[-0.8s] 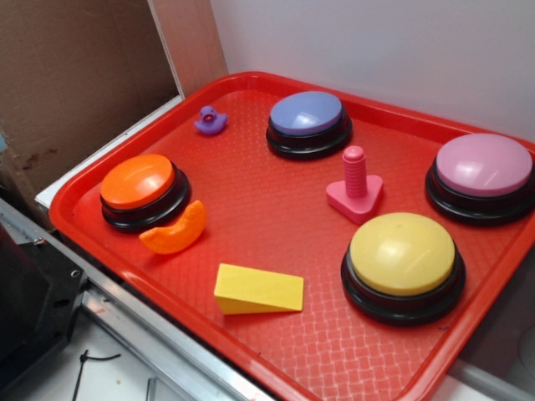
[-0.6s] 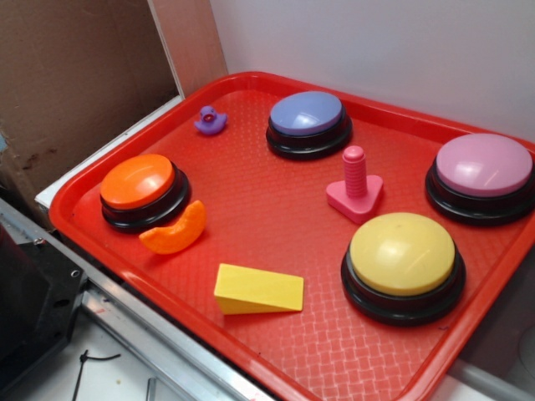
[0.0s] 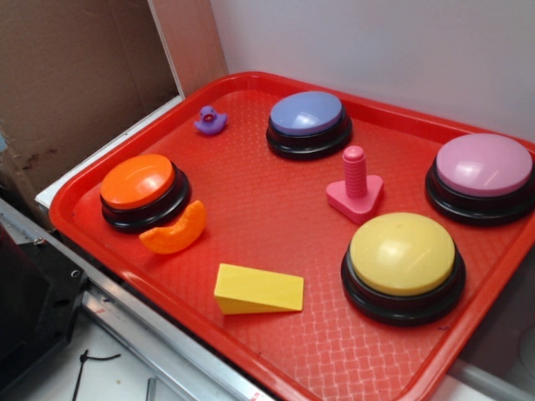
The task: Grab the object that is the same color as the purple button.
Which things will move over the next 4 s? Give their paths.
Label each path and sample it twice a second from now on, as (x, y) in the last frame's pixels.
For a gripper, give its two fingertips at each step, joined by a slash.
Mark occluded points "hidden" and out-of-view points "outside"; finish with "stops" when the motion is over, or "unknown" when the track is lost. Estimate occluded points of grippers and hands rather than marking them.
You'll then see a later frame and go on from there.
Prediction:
small purple rubber duck: (211, 122) (211, 122) (211, 122) (211, 122) (211, 122) (208, 122) (204, 123) (171, 67) (143, 18)
robot's right gripper: outside outside (161, 33)/(194, 54) (175, 76)/(208, 93) (188, 100)/(220, 119) (201, 115)/(232, 133) (195, 119)/(217, 129) (166, 63)/(189, 76) outside

